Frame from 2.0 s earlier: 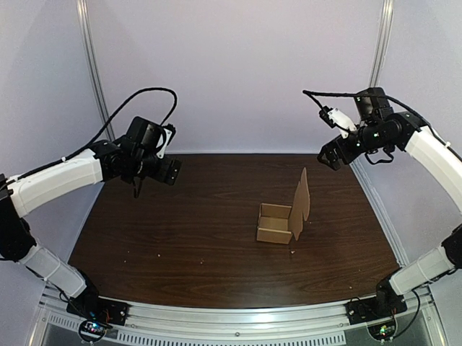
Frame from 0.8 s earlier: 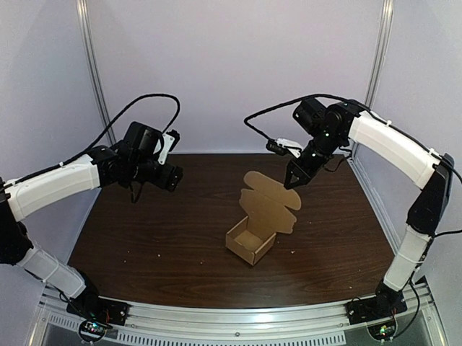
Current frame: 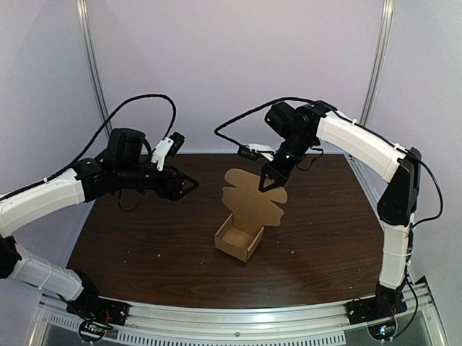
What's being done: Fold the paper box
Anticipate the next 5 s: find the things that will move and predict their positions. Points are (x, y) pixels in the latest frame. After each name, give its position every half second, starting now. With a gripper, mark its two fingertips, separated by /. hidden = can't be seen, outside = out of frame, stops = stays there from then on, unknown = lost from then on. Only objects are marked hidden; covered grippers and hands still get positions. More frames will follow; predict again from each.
brown cardboard box: (250, 216) (235, 224) (230, 228) (233, 228) (233, 229) (231, 229) (232, 228) (237, 233) (241, 241) (237, 249) (233, 251)
left gripper: (199, 184)/(199, 185) (200, 182)/(213, 195) (210, 180)/(218, 189) (216, 179)/(219, 184) (210, 177)/(219, 187) (206, 178)/(219, 191) (207, 185)/(217, 195) (187, 174)/(200, 191) (176, 168)/(191, 189) (202, 189)/(213, 206) (219, 199)/(227, 213)
right gripper: (260, 190)/(263, 189) (249, 197)/(252, 195) (245, 201)/(248, 200) (247, 201)/(250, 200) (247, 202)/(250, 200) (245, 202)/(248, 200) (246, 201)/(249, 200) (254, 205)/(257, 204) (258, 212)/(261, 211) (252, 218)/(255, 217) (248, 219)/(251, 218)

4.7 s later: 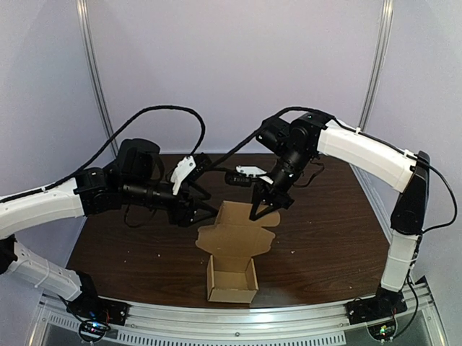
brown cardboard box: (237, 250) (232, 251) (226, 250) (223, 249) (221, 248) (217, 244) (215, 240) (215, 239) (212, 234) (208, 226) (208, 224)
left gripper: (212, 196)/(220, 213) (223, 201)/(229, 213) (228, 208)/(233, 215) (228, 213)/(231, 217) (227, 213)/(229, 216) (220, 210)/(222, 212) (218, 207)/(219, 208) (217, 205)/(219, 207) (213, 200)/(214, 202) (207, 192)/(208, 193) (205, 189)/(207, 191)
right gripper: (250, 219)/(253, 218) (247, 219)/(250, 218) (244, 218)/(247, 216) (241, 217)/(244, 216) (244, 218)/(245, 213) (263, 211)/(262, 206) (265, 213)/(264, 207) (255, 210)/(254, 206) (253, 198)/(252, 195) (256, 183)/(255, 180) (257, 180)/(256, 176)

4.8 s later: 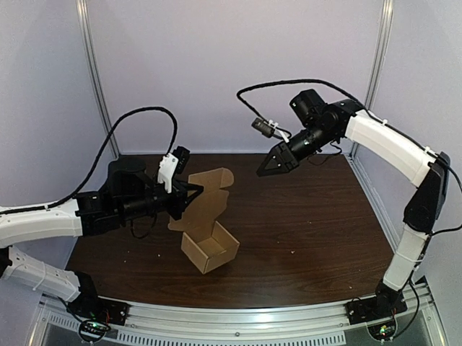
brown cardboard box: (206, 222) (210, 227) (215, 232) (220, 237) (224, 243) (225, 247) (224, 249) (223, 250) (223, 250) (223, 250) (228, 250)
left gripper: (203, 187)/(204, 189) (208, 192)/(210, 194) (214, 197)/(216, 199) (220, 201)/(222, 203) (225, 207)/(227, 208) (227, 211)/(229, 213) (226, 214)/(228, 215) (224, 214)/(226, 215) (224, 213)/(225, 215) (223, 213)/(225, 215) (211, 206)/(220, 218)
right gripper: (258, 175)/(257, 172) (255, 186)/(254, 180) (252, 197)/(251, 188) (250, 206)/(248, 196) (247, 209)/(246, 205) (246, 214)/(246, 206) (246, 218)/(247, 203) (245, 221)/(246, 204) (244, 221)/(247, 204) (244, 221)/(247, 204) (248, 221)/(251, 205)

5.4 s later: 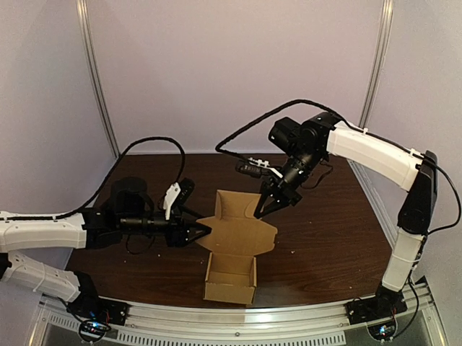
brown cardboard box: (235, 246) (239, 239) (237, 238) (241, 235) (248, 234) (249, 238) (251, 240) (254, 242) (257, 244) (260, 246) (261, 248)
left gripper: (206, 219)/(212, 230) (214, 228)/(214, 230) (211, 227)/(212, 228) (222, 223)/(223, 224) (207, 207)/(215, 216) (212, 218)/(214, 224) (220, 215)/(221, 228) (223, 217)/(223, 231) (226, 220)/(225, 235) (227, 222)/(226, 238) (227, 225)/(225, 241)
right gripper: (255, 217)/(258, 200) (256, 208)/(255, 192) (242, 206)/(244, 197) (243, 202)/(246, 198) (250, 204)/(253, 202) (253, 205)/(256, 203) (254, 206)/(257, 204) (256, 207)/(258, 205) (257, 209)/(260, 207) (259, 210)/(262, 208) (259, 212)/(262, 210)

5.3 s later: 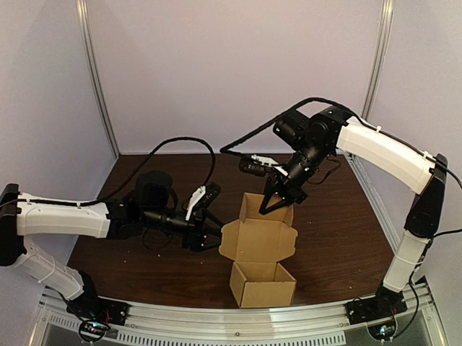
brown cardboard box: (261, 250) (264, 252) (261, 245) (254, 240) (249, 231) (246, 219) (244, 211) (241, 205) (238, 200) (238, 196) (233, 189)
left gripper: (227, 226)/(224, 243) (228, 231)/(227, 245) (226, 227)/(232, 245) (229, 227)/(230, 230) (223, 222)/(223, 224) (220, 214)/(221, 216) (217, 208)/(218, 210) (214, 203)/(214, 206) (211, 199)/(211, 202) (211, 196)/(211, 199) (209, 190)/(210, 192)
right gripper: (260, 213)/(263, 211) (260, 215)/(263, 213) (261, 214)/(263, 212) (256, 209)/(259, 206) (263, 203)/(269, 182) (272, 206)/(271, 195) (270, 199)/(271, 189) (267, 192)/(269, 182) (261, 187)/(263, 178) (255, 184)/(256, 181) (251, 179)/(252, 177)

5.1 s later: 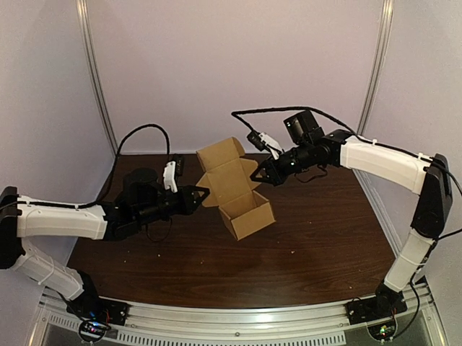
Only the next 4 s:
brown cardboard box: (232, 188) (229, 197) (226, 193) (224, 196) (233, 197) (240, 196) (245, 196) (243, 197) (238, 199)
left gripper: (209, 190)/(210, 192) (210, 195)/(211, 197) (193, 199)/(194, 203) (194, 208)/(196, 212) (200, 200)/(203, 212) (207, 195)/(209, 208) (215, 197)/(216, 208) (222, 202)/(223, 210) (226, 203)/(227, 206)
right gripper: (250, 178)/(252, 177) (247, 188)/(248, 187) (249, 186)/(251, 184) (251, 189)/(253, 187) (252, 188)/(253, 186) (252, 189)/(254, 186) (253, 189)/(254, 187) (252, 190)/(253, 188) (250, 192)/(252, 190)

